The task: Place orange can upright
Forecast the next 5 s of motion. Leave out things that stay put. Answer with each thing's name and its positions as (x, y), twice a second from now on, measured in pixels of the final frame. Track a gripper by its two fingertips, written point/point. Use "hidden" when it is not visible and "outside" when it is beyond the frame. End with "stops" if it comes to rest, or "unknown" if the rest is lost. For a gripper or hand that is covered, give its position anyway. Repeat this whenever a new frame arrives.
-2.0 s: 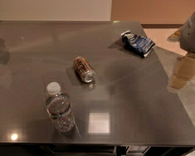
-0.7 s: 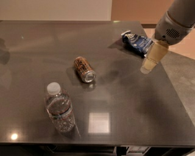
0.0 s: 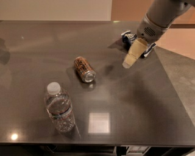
robot gripper: (126, 67)/(138, 37) (110, 65)/(128, 40) (98, 62)/(122, 41) (90, 61)/(118, 43) (82, 61)/(114, 43) (75, 62)/(109, 43) (69, 63)/(103, 45) (67, 68)/(101, 50) (67, 70)/(101, 53) (68, 71)/(99, 55) (73, 69)/(96, 57)

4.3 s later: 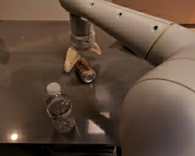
orange can: (84, 69) (86, 69) (87, 69) (89, 67) (91, 61) (93, 56) (94, 53) (96, 51) (97, 50) (100, 51) (102, 53)
robot gripper: (67, 71)/(100, 54) (71, 70)/(97, 57) (76, 68)/(93, 59) (79, 66)/(91, 59) (81, 60)/(91, 53) (83, 55)/(92, 48) (85, 52)/(93, 44) (87, 50)/(93, 40) (90, 49)/(97, 37) (93, 50)/(100, 38) (96, 52)/(102, 40)

